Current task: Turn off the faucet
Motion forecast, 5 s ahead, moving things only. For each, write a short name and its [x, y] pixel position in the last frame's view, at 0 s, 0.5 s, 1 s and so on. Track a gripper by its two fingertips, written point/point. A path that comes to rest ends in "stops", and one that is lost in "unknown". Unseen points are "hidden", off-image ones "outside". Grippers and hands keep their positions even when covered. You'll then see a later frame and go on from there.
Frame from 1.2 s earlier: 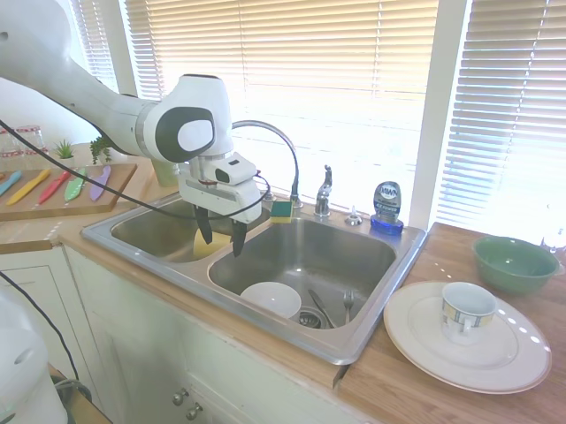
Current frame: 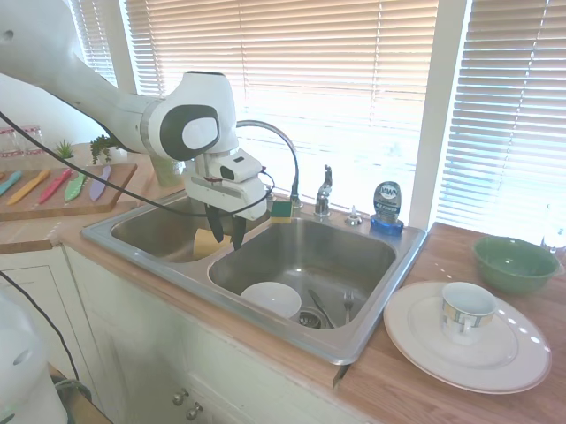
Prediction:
robot gripper: [220, 242]/[236, 250] [270, 201]/[274, 203] [300, 171]/[302, 172] [324, 160]/[326, 161] [324, 166]/[327, 167] [323, 173]/[325, 173] [319, 172]/[322, 173] [319, 154]/[322, 155] [328, 159]/[330, 160] [328, 166]/[331, 167] [326, 171]/[329, 172]

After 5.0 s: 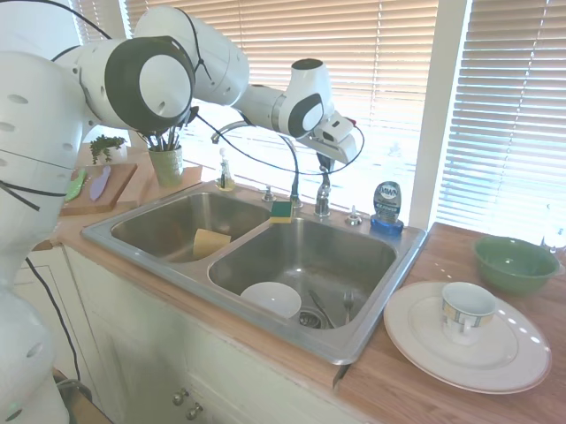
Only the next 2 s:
chrome faucet handle: [325, 178] [316, 187] stops
robot gripper: [326, 171]/[329, 172] [318, 182]/[321, 183] [317, 182]/[319, 183] [294, 201]/[297, 202] [271, 220]/[274, 221]

